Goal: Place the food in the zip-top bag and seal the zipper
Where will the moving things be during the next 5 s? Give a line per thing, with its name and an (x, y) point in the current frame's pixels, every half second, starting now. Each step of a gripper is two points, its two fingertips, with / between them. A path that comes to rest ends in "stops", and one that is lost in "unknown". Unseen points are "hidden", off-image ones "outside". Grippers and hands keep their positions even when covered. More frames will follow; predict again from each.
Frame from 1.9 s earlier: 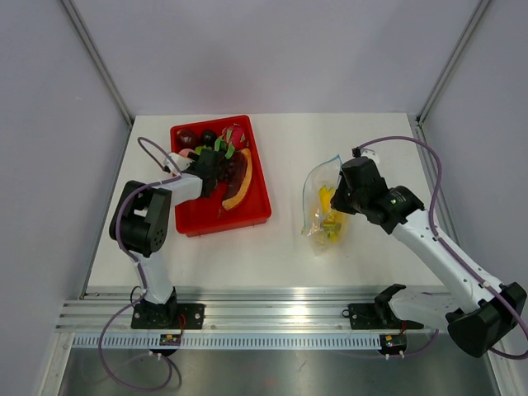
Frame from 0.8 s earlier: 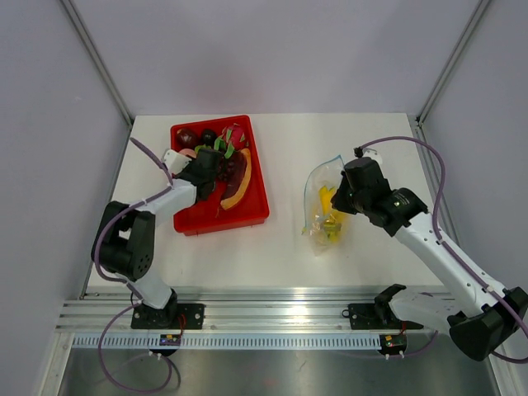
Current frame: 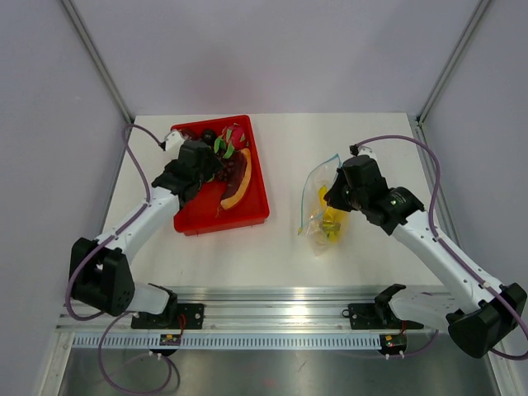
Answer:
long green gourd: (205, 171) (205, 169) (204, 168) (208, 162) (228, 153) (283, 165) (320, 174) (321, 179) (316, 192) (307, 208) (307, 207)
yellow banana bunch: (331, 214) (331, 214) (331, 214) (331, 214) (330, 214) (328, 216) (323, 219) (320, 223) stops
robot's left gripper: (196, 177)/(215, 161) (189, 181)/(207, 163) (192, 175)/(202, 162) (193, 163)/(201, 154) (222, 154)/(232, 149) (282, 166)/(293, 168) (315, 173)/(327, 177) (315, 180)/(326, 184) (312, 190)/(327, 197) (302, 179)/(320, 190) (284, 187)/(304, 193)

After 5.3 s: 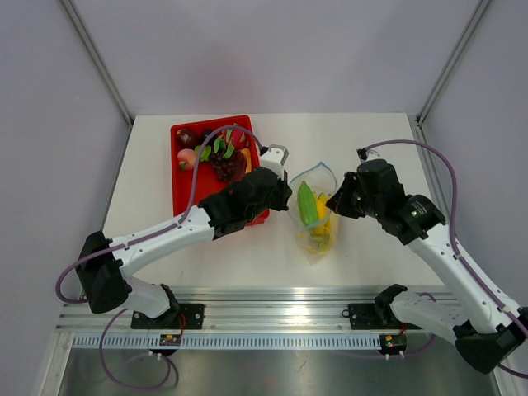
clear zip-top bag with blue zipper: (314, 207) (308, 188) (309, 196) stops
long green gourd: (307, 204) (301, 189) (302, 197) stops
pink peach: (187, 158) (187, 158) (187, 158) (187, 158) hidden (187, 159) (189, 161) (193, 163) (206, 164) (234, 170) (280, 168)
yellow banana bunch: (320, 222) (315, 201) (316, 211) stops
robot's left gripper: (290, 190)/(290, 190) (273, 171)/(273, 171) (265, 167)/(287, 173) (192, 146)/(219, 139) (178, 168)/(198, 155) (181, 169)/(195, 152) (181, 164)/(190, 151) (179, 165)/(186, 155) (193, 167)/(204, 158) (221, 171)/(233, 164) (268, 166)/(280, 164)
robot's right gripper: (329, 203)/(329, 203) (330, 183)/(330, 183) (320, 188)/(320, 188) (319, 188)/(319, 188) (318, 188)/(318, 188) (316, 190)/(316, 190) (315, 191)/(315, 191) stops

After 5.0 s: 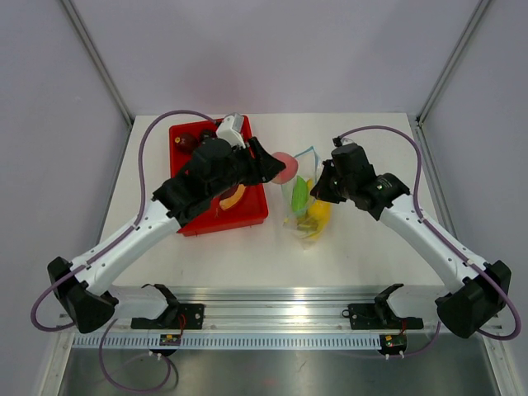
pink peach: (284, 167) (297, 180) (307, 200) (307, 209) (308, 207) (308, 206) (308, 206) (308, 206) (308, 206) (305, 205) (301, 205)
green starfruit: hidden (200, 157) hidden (200, 157) (200, 157) (200, 157) (200, 157) (200, 159) (197, 158) (194, 158) (228, 162)
robot's left gripper: (271, 166)/(283, 164) (288, 176)/(313, 173) (268, 153)/(291, 151) (200, 146)/(225, 135) (174, 149)/(192, 136) (180, 155)/(196, 139) (185, 159)/(202, 143) (191, 163)/(205, 150) (191, 159)/(198, 153) (184, 156)/(192, 150) (230, 153)/(239, 149)

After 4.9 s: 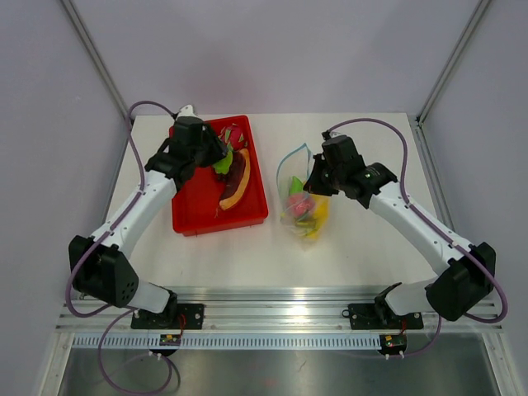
clear zip-top bag with blue zipper: (302, 195) (306, 197) (309, 198) (309, 201) (311, 200) (310, 199) (310, 200) (309, 200) (300, 208) (303, 217) (302, 219)
long green gourd: (296, 196) (299, 197) (300, 198) (304, 200) (304, 199) (304, 199) (304, 199) (304, 199) (308, 207) (314, 214) (311, 215)
pink peach: (300, 205) (305, 208) (309, 210) (306, 209) (308, 211) (309, 211) (309, 212) (309, 212) (297, 209) (300, 216) (296, 217)
green starfruit: (222, 161) (272, 171) (303, 177) (317, 191) (316, 193) (316, 193) (317, 193) (318, 194) (318, 212) (321, 223) (319, 223)
yellow banana bunch: (311, 211) (313, 213) (314, 214) (315, 216) (316, 216) (316, 216) (316, 217) (315, 217) (293, 225) (289, 234) (288, 234)
robot's left gripper: (218, 153)/(227, 149) (287, 152)/(296, 150) (304, 171)/(313, 170) (308, 179)/(332, 178) (293, 171)/(307, 176) (267, 224)/(286, 238) (285, 218)/(301, 231) (296, 218)/(296, 218) (284, 196)/(284, 196) (286, 202)/(286, 202) (284, 205)/(284, 205)
robot's right gripper: (306, 188)/(306, 188) (309, 191)/(309, 191) (316, 192)/(316, 192) (322, 194)/(322, 194) (324, 197)/(324, 197) (325, 196)/(325, 196) (325, 196)/(325, 196) (327, 197)/(327, 197) (321, 189)/(336, 187) (298, 179)/(308, 163) (283, 204)/(286, 185)

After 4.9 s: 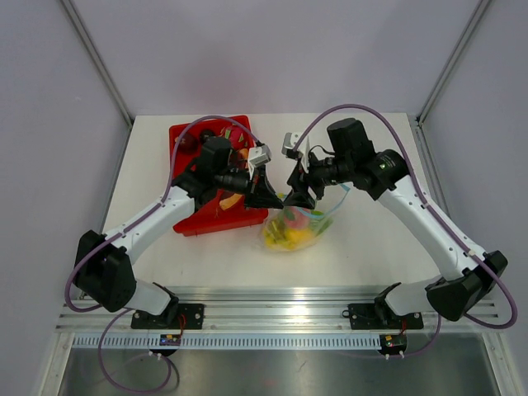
clear zip-top bag with blue zipper: (302, 219) (302, 218) (302, 218) (302, 218) (290, 226) (286, 230) (292, 237) (293, 238) (295, 238) (297, 239) (275, 232)
long green gourd: (311, 215) (311, 215) (311, 215) (310, 215) (296, 227) (292, 233) (299, 241) (299, 239) (301, 237) (303, 236) (285, 225)
pink peach: (296, 217) (298, 218) (297, 218) (296, 218) (283, 225) (278, 228) (285, 237) (285, 234) (287, 231) (289, 231) (268, 222)
green starfruit: (319, 223) (320, 223) (320, 223) (319, 223) (304, 235) (298, 242) (305, 248) (305, 247) (306, 245) (307, 246) (287, 240)
yellow banana bunch: (288, 234) (288, 235) (288, 235) (287, 235) (271, 240) (271, 240) (278, 246) (279, 247) (281, 246) (285, 247) (264, 245)
robot's left gripper: (284, 205)/(284, 205) (282, 205)/(282, 205) (281, 206)/(281, 206) (280, 207)/(280, 207) (267, 209)/(267, 209) (245, 198)/(245, 198) (234, 192)/(236, 195) (269, 186)/(277, 214) (284, 199)/(289, 225) (288, 220)/(288, 220) (262, 209)/(262, 209)
robot's right gripper: (284, 203)/(287, 184) (278, 207)/(279, 193) (277, 202)/(278, 196) (277, 197)/(277, 197) (283, 205)/(283, 205) (301, 221)/(301, 221) (317, 234)/(317, 234) (311, 228)/(311, 228) (312, 227)/(312, 227) (312, 226)/(312, 226) (316, 224)/(316, 224)

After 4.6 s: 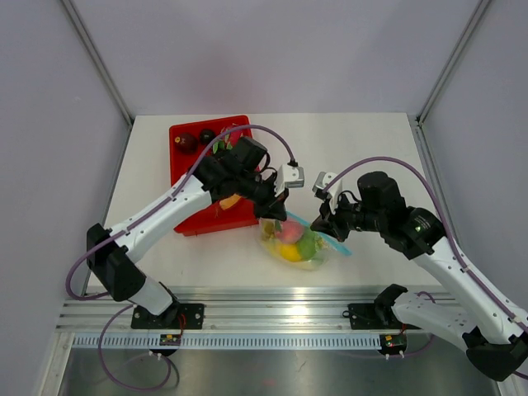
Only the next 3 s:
clear zip-top bag with blue zipper: (298, 239) (267, 229) (275, 230) (321, 183) stops
long green gourd: (303, 236) (277, 220) (285, 219) (332, 176) (331, 183) stops
pink peach: (289, 231) (259, 218) (268, 221) (313, 174) (316, 179) stops
green starfruit: (307, 246) (279, 238) (291, 237) (338, 194) (333, 199) stops
yellow banana bunch: (285, 247) (256, 243) (267, 243) (314, 202) (340, 166) stops
robot's left gripper: (286, 218)/(286, 218) (256, 203)/(256, 203) (262, 207)/(262, 207) (310, 155)/(310, 155) (291, 136)/(305, 152) (233, 141)/(260, 156) (196, 174)/(227, 180)
robot's right gripper: (313, 225)/(313, 225) (318, 227)/(318, 227) (328, 221)/(328, 221) (370, 171)/(370, 171) (341, 175)/(372, 166) (351, 182)/(384, 185) (346, 185)/(377, 191)

